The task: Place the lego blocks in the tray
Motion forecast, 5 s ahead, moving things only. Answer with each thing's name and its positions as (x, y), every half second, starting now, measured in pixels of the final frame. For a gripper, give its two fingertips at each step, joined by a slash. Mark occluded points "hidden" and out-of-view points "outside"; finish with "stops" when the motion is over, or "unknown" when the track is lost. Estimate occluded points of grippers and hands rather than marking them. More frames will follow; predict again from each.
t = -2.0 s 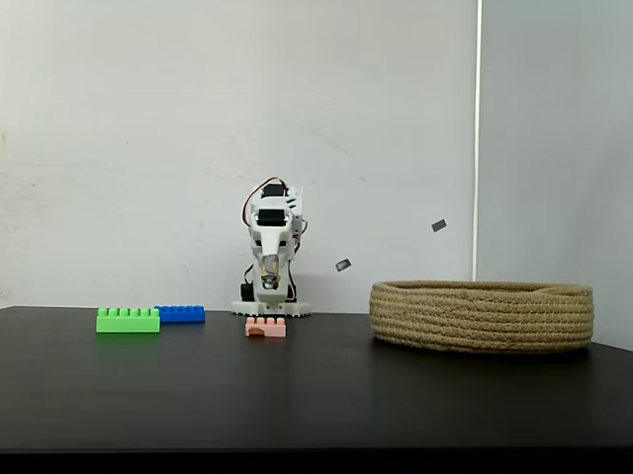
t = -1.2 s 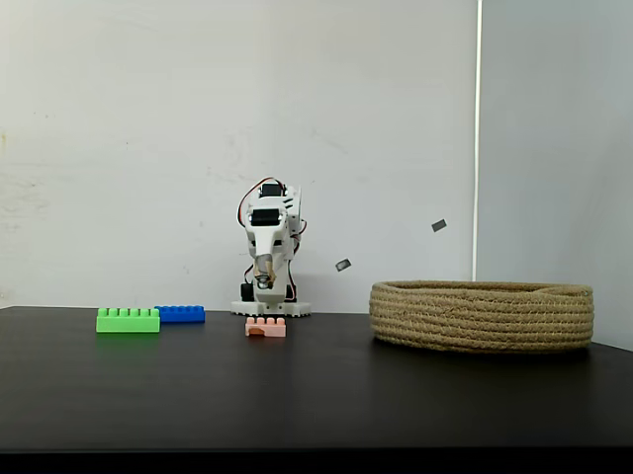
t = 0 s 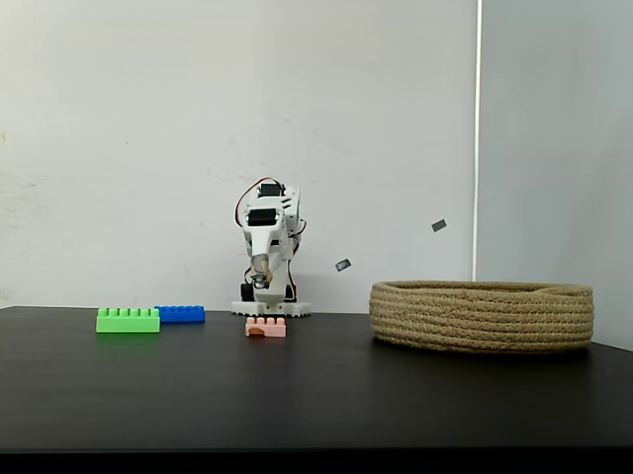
pink lego block: (265, 327) (265, 327) (265, 327) (266, 327) (267, 326) (268, 326) (309, 286) (359, 237) (390, 207) hidden hidden
gripper: (269, 285)/(269, 285) (264, 282)/(251, 282) (257, 300)/(220, 299) (257, 344)/(204, 341) (271, 347)/(218, 345) (275, 350)/(232, 348) (278, 348)/(261, 347) (341, 234)/(324, 236) (422, 216)/(405, 222) (424, 241)/(367, 260) (415, 245)/(354, 270)

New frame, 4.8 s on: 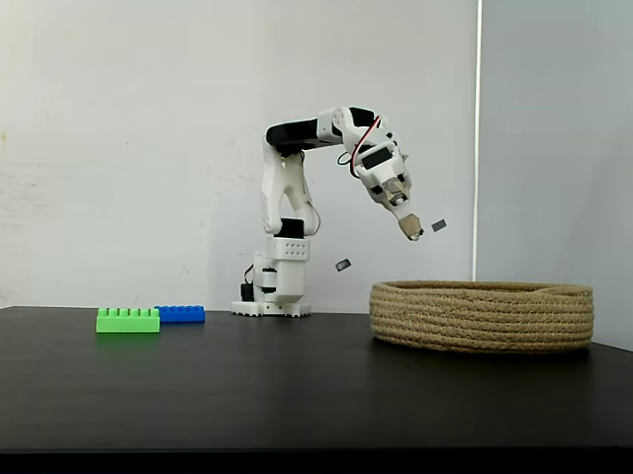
green lego block: (128, 320) (128, 320) (128, 320) (128, 320) (174, 266) (232, 199) (363, 179) (428, 202) (427, 239) (414, 279) (411, 287)
gripper: (427, 233)/(367, 263) (324, 260)/(249, 271) (184, 285)/(107, 281) (157, 339)/(75, 331) (146, 352)/(129, 349) (236, 222)/(219, 221) (390, 187)/(372, 191) (463, 216)/(445, 223) (443, 212)/(368, 249) (273, 236)/(191, 251) (201, 273)/(112, 264)

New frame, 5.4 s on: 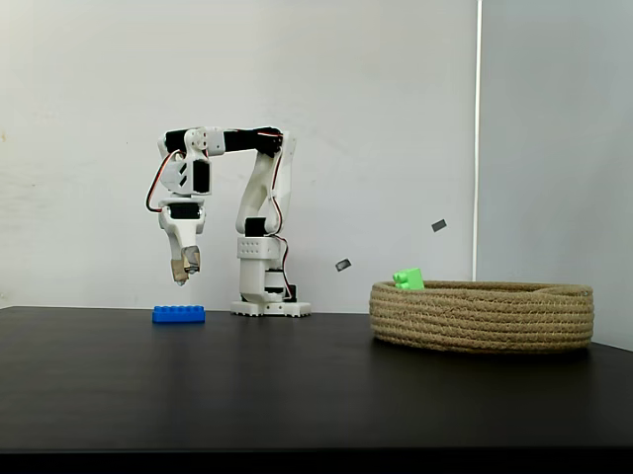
blue lego block: (179, 314) (179, 314) (179, 314) (179, 314) (181, 307) (200, 257) (301, 206) (401, 216) hidden hidden hidden
gripper: (187, 295)/(106, 291) (186, 306)/(107, 304) (177, 327)/(100, 323) (171, 341)/(116, 334) (173, 343)/(157, 341) (189, 271)/(172, 268) (308, 219)/(291, 219) (417, 225)/(400, 229) (452, 241)/(420, 250) (412, 254)/(392, 258) (336, 259)/(336, 259)

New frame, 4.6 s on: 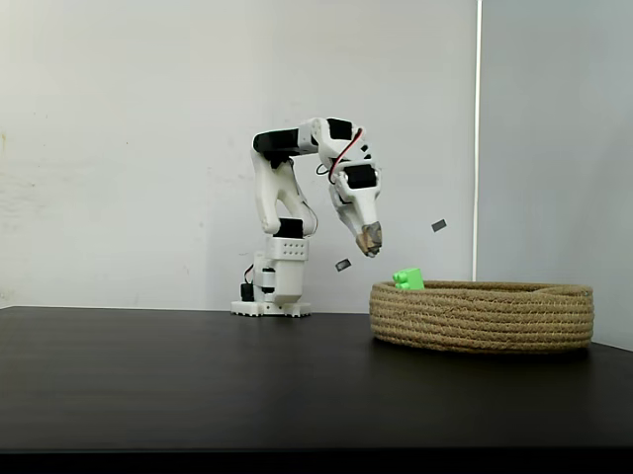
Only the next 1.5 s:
gripper: (389, 252)/(385, 252) (331, 271)/(331, 271) (312, 297)/(312, 297) (312, 296)/(312, 296)

